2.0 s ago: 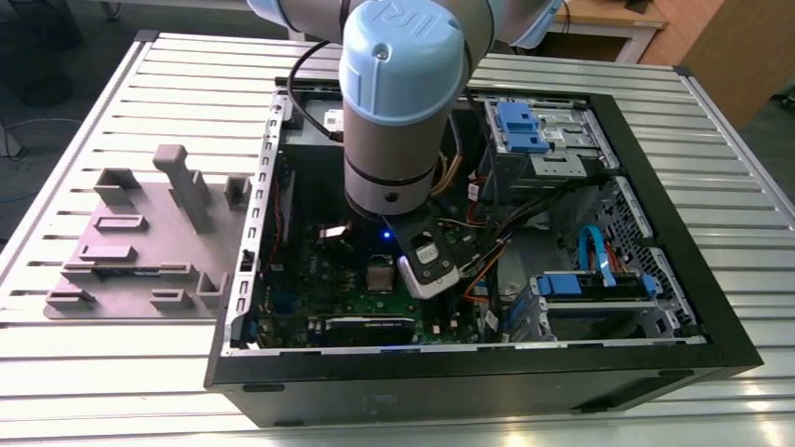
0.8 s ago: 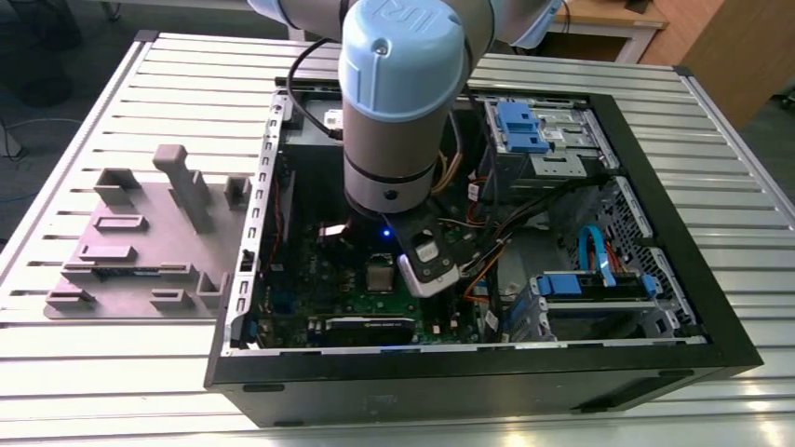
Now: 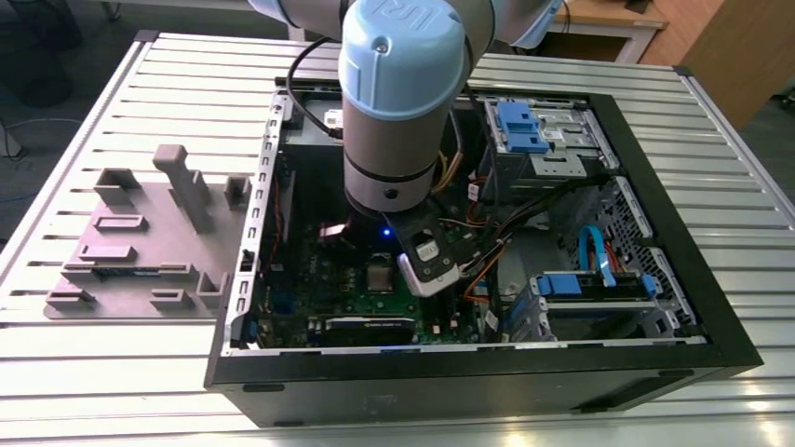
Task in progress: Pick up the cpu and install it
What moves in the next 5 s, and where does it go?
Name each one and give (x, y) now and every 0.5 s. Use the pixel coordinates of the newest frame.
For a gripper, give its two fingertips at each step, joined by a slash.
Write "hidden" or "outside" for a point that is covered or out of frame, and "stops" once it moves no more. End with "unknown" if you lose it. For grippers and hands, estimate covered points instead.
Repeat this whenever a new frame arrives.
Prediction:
gripper: (398, 281)/(369, 281) (390, 281)/(378, 281) (384, 281)/(383, 281) (384, 281)/(383, 281) (384, 281)/(383, 281) (384, 281)/(383, 281) (384, 283)/(383, 283) (384, 283)/(383, 283) (384, 283)/(383, 283) (384, 281)/(384, 281) (384, 274)/(384, 274)

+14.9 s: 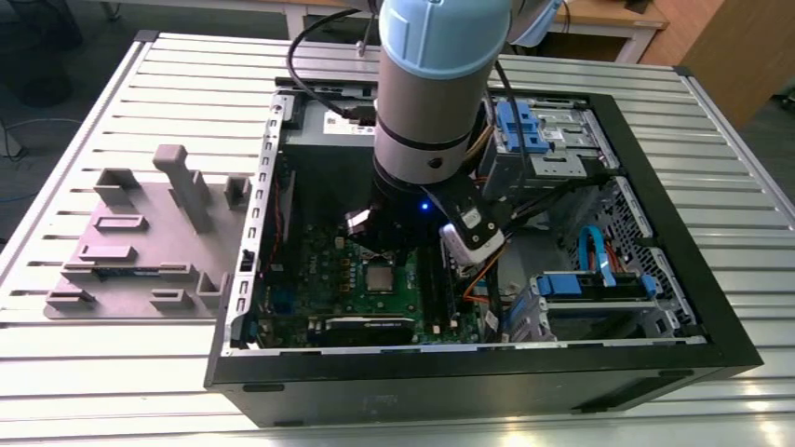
gripper: (404, 264)/(403, 264) (404, 264)/(403, 264) (404, 264)/(403, 264) (404, 264)/(404, 264) (407, 261)/(407, 261) (410, 257)/(410, 257) (413, 252)/(413, 253) stops

